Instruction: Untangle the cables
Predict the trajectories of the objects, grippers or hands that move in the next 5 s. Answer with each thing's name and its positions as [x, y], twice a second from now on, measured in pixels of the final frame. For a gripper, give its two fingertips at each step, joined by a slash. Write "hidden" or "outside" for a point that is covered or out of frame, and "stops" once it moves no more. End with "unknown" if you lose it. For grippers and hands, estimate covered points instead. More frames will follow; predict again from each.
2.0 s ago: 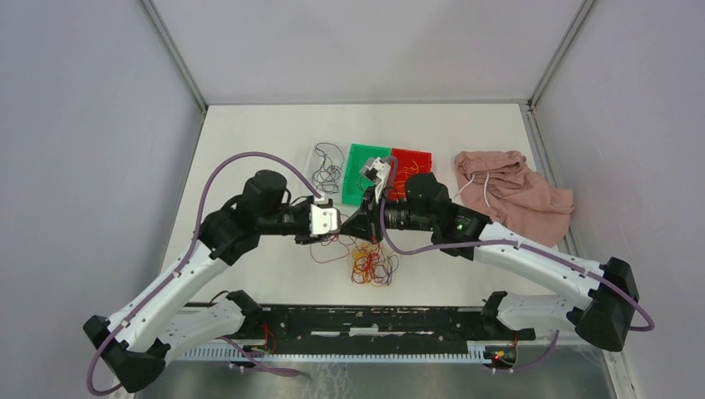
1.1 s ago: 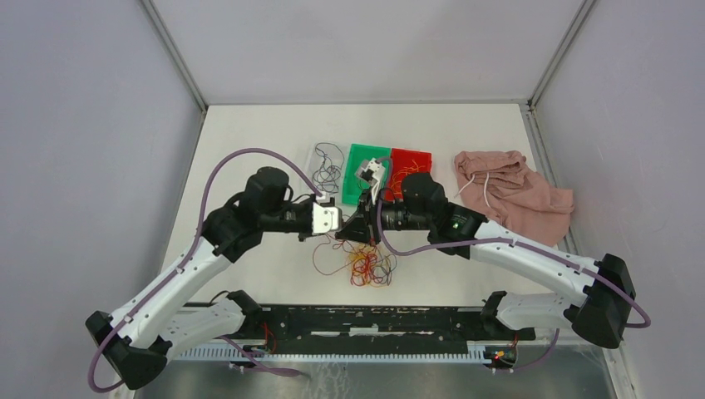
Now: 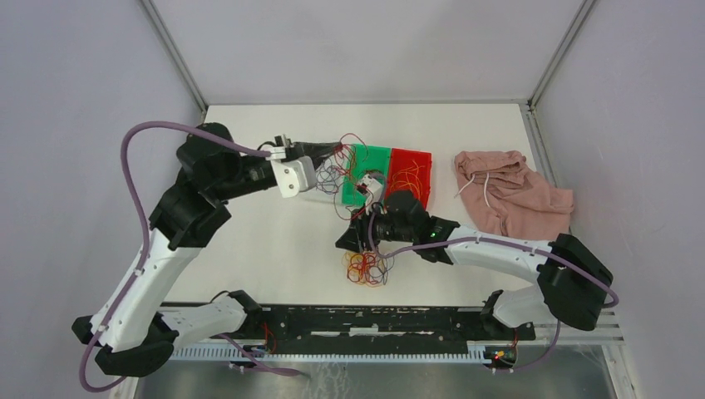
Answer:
red cable: [348, 171] [348, 131] [369, 152] [371, 165] [371, 175] stops
robot's left gripper: [343, 144]/[343, 144] [335, 113]/[335, 113] [362, 134]/[362, 134] [369, 132]/[369, 132] [372, 144]/[372, 144] [371, 139]/[371, 139] [374, 143]/[377, 151] [365, 152]/[371, 170] [388, 126]/[391, 150] [386, 158]/[386, 170] [381, 164]/[381, 164]
robot's right gripper: [336, 243]/[342, 238] [347, 241]/[356, 236] [391, 201]/[405, 200] [413, 198]/[427, 199] [420, 193]/[434, 195] [423, 193]/[437, 195] [424, 194]/[438, 196] [423, 195]/[436, 197] [421, 196]/[435, 199] [430, 197]/[442, 199] [431, 197]/[441, 199]

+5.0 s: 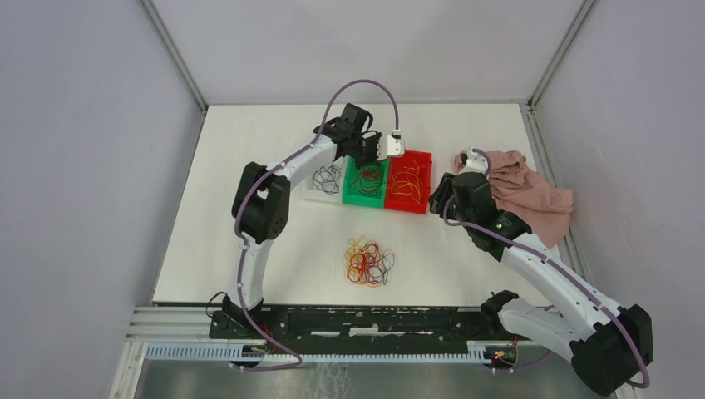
red cable: [366, 265] [366, 265] [366, 265] [366, 265] [366, 265] [366, 265] [366, 265] [366, 265] [363, 256] [357, 241] [352, 230]
yellow cable: [359, 258] [359, 258] [359, 258] [359, 258] [359, 258] [359, 258] [359, 258] [360, 259] [359, 254] [354, 247] [347, 245]
yellow cable: [363, 267] [363, 267] [363, 267] [363, 267] [363, 267] [363, 267] [363, 267] [363, 267] [363, 262] [359, 255] [353, 251]
dark purple cable: [378, 266] [378, 266] [378, 266] [378, 266] [378, 266] [378, 266] [378, 266] [378, 266] [376, 263] [373, 257] [370, 251]
robot's left gripper: [381, 164]/[381, 164] [372, 160]/[372, 180] [370, 112]/[375, 146] [323, 165]/[337, 193] [315, 202]/[325, 234] [338, 229]/[340, 257] [348, 240]/[349, 258] [357, 249]/[356, 264] [357, 246]/[357, 246] [354, 222]/[354, 222] [353, 211]/[353, 211]
robot's right gripper: [431, 197]/[441, 199] [430, 198]/[440, 200] [409, 202]/[423, 203] [361, 244]/[369, 238] [356, 254]/[356, 254] [354, 243]/[356, 242] [385, 233]/[388, 232] [394, 227]/[396, 226] [389, 225]/[398, 222] [367, 226]/[381, 217] [363, 217]/[376, 205]

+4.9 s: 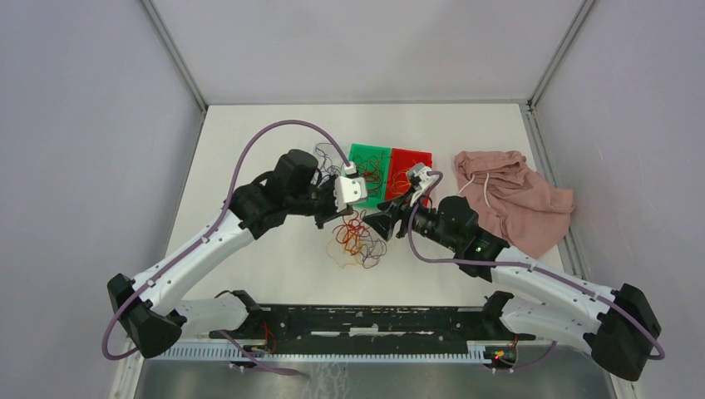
red cable: [351, 230] [355, 226] [355, 226] [357, 224] [359, 223] [358, 202] [361, 162] [358, 160] [354, 161] [378, 182] [374, 176]
robot's left gripper: [353, 212]/[353, 212] [354, 208]/[354, 208] [354, 209]/[354, 209] [358, 208]/[358, 208] [368, 212]/[368, 212] [368, 153]/[368, 153] [357, 86]/[357, 86] [347, 48]/[347, 48] [364, 87]/[364, 87] [370, 109]/[370, 109] [372, 106]/[372, 106]
robot's right gripper: [363, 218]/[376, 206] [357, 220]/[370, 208] [354, 214]/[368, 203] [353, 204]/[366, 197] [351, 199]/[365, 193] [352, 204]/[362, 200] [366, 231]/[378, 227] [380, 220]/[403, 212] [381, 191]/[407, 189] [399, 193]/[427, 195] [430, 215]/[458, 217]

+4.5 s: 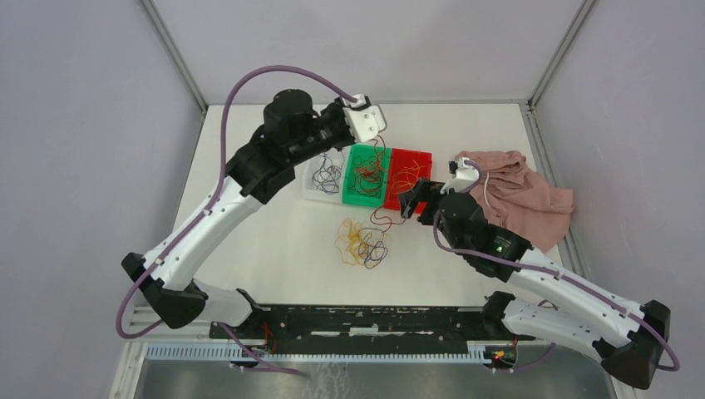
red cable: [380, 183] [374, 176] [368, 169] [369, 168] [371, 170] [367, 176] stops
robot's left gripper: [370, 111]/[370, 111] [372, 105]/[372, 105] [375, 114]/[375, 114] [388, 121]/[388, 121] [377, 135]/[377, 135] [367, 155]/[367, 155] [368, 167]/[371, 172] [367, 130]/[379, 155] [332, 138]/[346, 162] [325, 204]/[333, 221] [340, 212]/[347, 225]
robot's right gripper: [401, 194]/[429, 196] [430, 216]/[459, 218] [433, 222]/[462, 224] [435, 224]/[463, 226] [434, 226]/[462, 229] [428, 224]/[456, 227] [428, 224]/[456, 227] [423, 223]/[450, 227] [396, 230]/[418, 229] [382, 228]/[401, 226] [399, 220]/[417, 219]

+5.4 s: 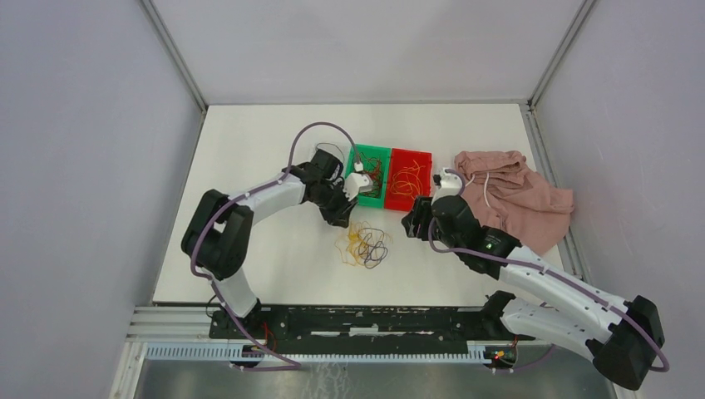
yellow cable: [351, 241] [356, 223] [349, 218] [351, 225] [354, 231] [349, 221] [348, 211] [349, 204] [351, 201] [358, 198] [367, 188]
yellow cable: [359, 245] [361, 235] [353, 227] [353, 238] [354, 249] [344, 242] [344, 230] [349, 217] [351, 219] [358, 227] [367, 242]
dark purple cable: [372, 248] [370, 238] [352, 227] [355, 240] [358, 252] [353, 248] [349, 239] [346, 228] [349, 228] [357, 234] [367, 245]
robot's left gripper: [345, 222]/[347, 226] [351, 198]/[351, 198] [350, 205]/[350, 205] [353, 210]/[353, 210] [356, 209]/[356, 209] [357, 198]/[357, 198] [354, 177]/[354, 177] [360, 187]/[360, 187] [362, 191]/[362, 191] [366, 184]/[366, 184] [361, 156]/[361, 156]
robot's right gripper: [403, 220]/[419, 219] [392, 215]/[415, 213] [363, 209]/[381, 197] [352, 207]/[368, 196] [351, 192]/[367, 184] [348, 197]/[365, 189] [376, 220]/[394, 212] [372, 189]/[392, 175] [350, 193]/[367, 179] [345, 185]/[362, 178] [361, 218]/[377, 213]

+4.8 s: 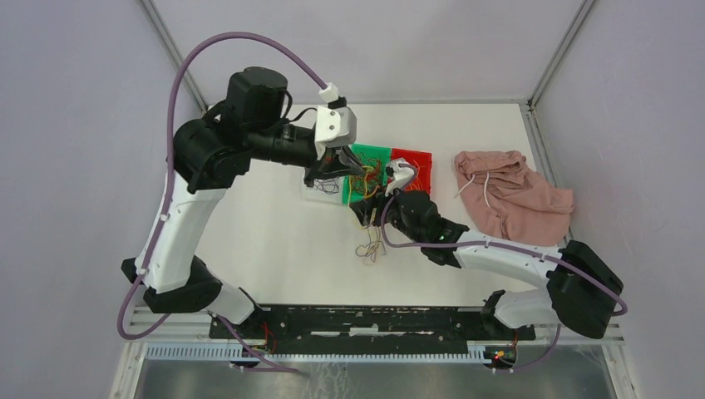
yellow cable: [368, 195] [365, 174] [345, 149] [325, 124] [314, 101] [307, 73] [289, 42] [313, 79] [337, 115] [352, 137] [343, 163]
yellow cable: [370, 242] [361, 242] [345, 249] [328, 255] [328, 256] [350, 248] [353, 244] [356, 244] stops
dark purple cable: [369, 246] [362, 245] [346, 252] [329, 259] [327, 259] [345, 252] [349, 252] [353, 251] [358, 251] stops
robot's left gripper: [367, 172]/[367, 172] [349, 130]/[349, 130] [333, 61]/[333, 61] [281, 9]/[281, 9] outside outside outside [288, 35]/[288, 35] [330, 80]/[330, 80] [335, 87]/[335, 87] [336, 91]/[336, 91]
robot's right gripper: [351, 202]/[368, 196] [372, 234]/[388, 229] [373, 235]/[390, 229] [364, 219]/[383, 207] [316, 224]/[329, 202] [314, 236]/[323, 226] [348, 261]/[360, 251] [332, 206]/[351, 182] [328, 189]/[342, 166] [348, 181]/[370, 158] [353, 201]/[375, 176]

